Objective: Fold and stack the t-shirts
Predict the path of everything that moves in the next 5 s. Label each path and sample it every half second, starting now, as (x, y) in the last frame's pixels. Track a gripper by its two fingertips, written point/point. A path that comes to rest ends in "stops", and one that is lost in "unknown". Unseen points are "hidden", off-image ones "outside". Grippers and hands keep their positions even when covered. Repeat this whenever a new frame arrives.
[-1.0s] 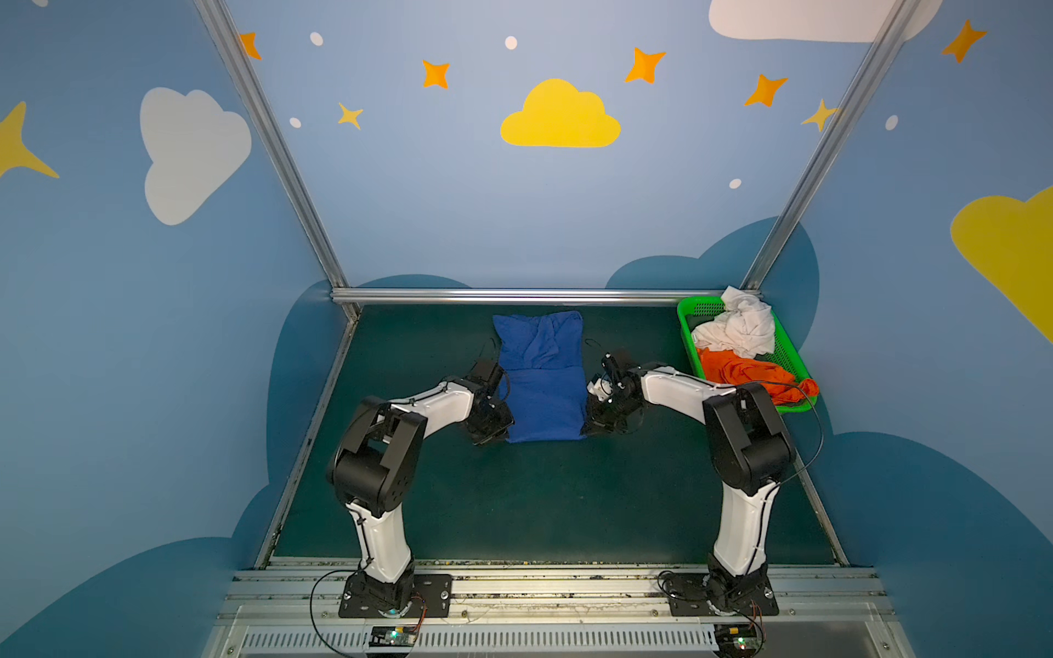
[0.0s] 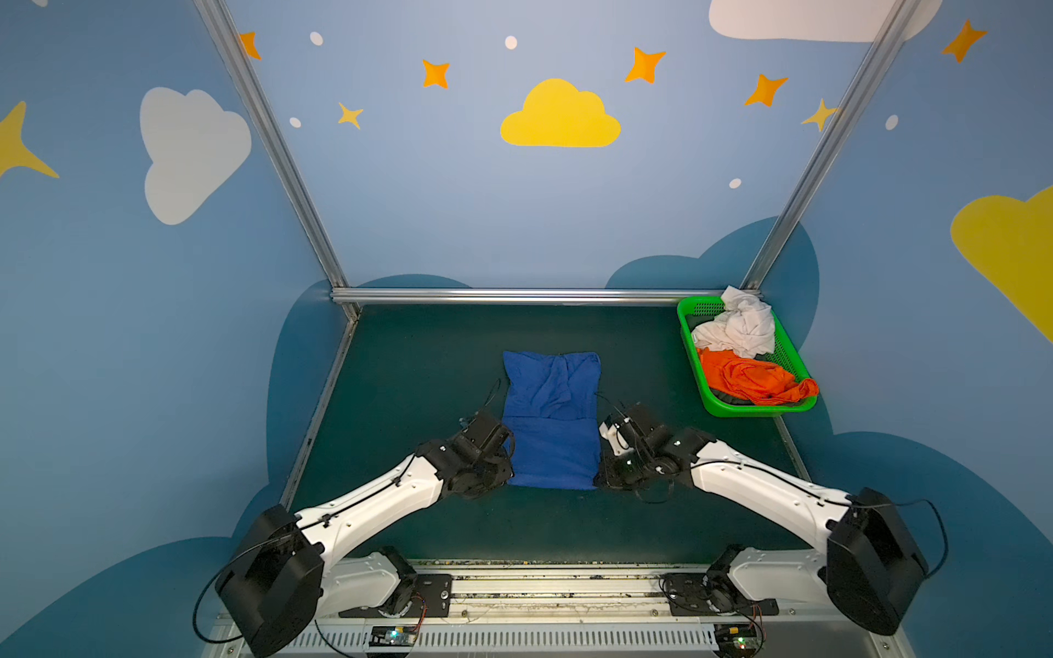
blue t-shirt: (551, 419) (552, 404) (552, 395) (551, 389) stops
robot's left gripper: (505, 474)/(505, 474) (506, 406)/(506, 406) (522, 362)/(522, 362) (521, 351)/(523, 350) (512, 323)/(527, 315) (543, 362)/(543, 362) (538, 351)/(539, 350) (540, 342)/(543, 339) (507, 337)/(532, 328) (496, 380)/(524, 370) (518, 376)/(535, 368)
robot's right gripper: (596, 479)/(596, 479) (600, 413)/(601, 413) (598, 375)/(599, 375) (593, 361)/(594, 361) (601, 349)/(610, 354) (573, 360)/(573, 361) (576, 363)/(576, 363) (583, 361)/(583, 362) (599, 348)/(613, 355) (593, 381)/(612, 391) (575, 380)/(592, 390)

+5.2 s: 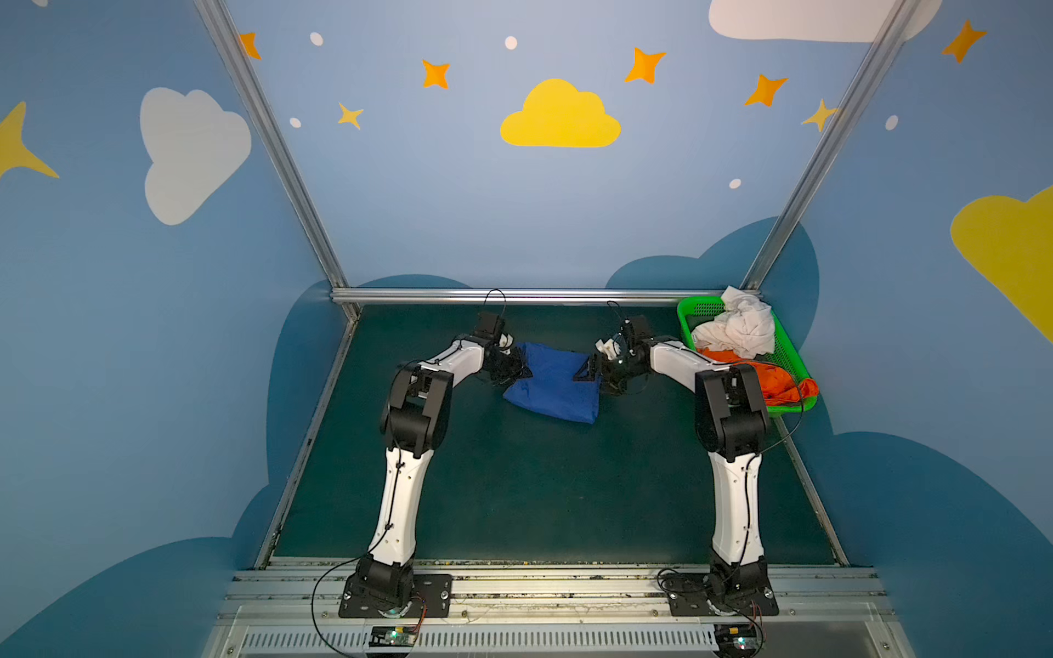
blue t-shirt: (553, 383) (518, 375) (449, 358) (421, 352) (411, 349) stops
robot's left gripper: (529, 376)/(531, 375) (485, 366)/(486, 366) (421, 355)/(422, 354) (390, 352)/(391, 352) (376, 342)/(385, 339) (353, 341)/(387, 330) (363, 323)/(405, 316) (382, 398)/(423, 390) (386, 394)/(427, 387) (399, 410)/(438, 407) (399, 404)/(437, 401)
robot's right gripper: (574, 379)/(590, 389) (595, 382)/(613, 393) (601, 375)/(619, 384) (600, 374)/(619, 383) (593, 377)/(613, 386) (594, 375)/(615, 383) (644, 363)/(675, 370) (668, 393)/(703, 395) stops

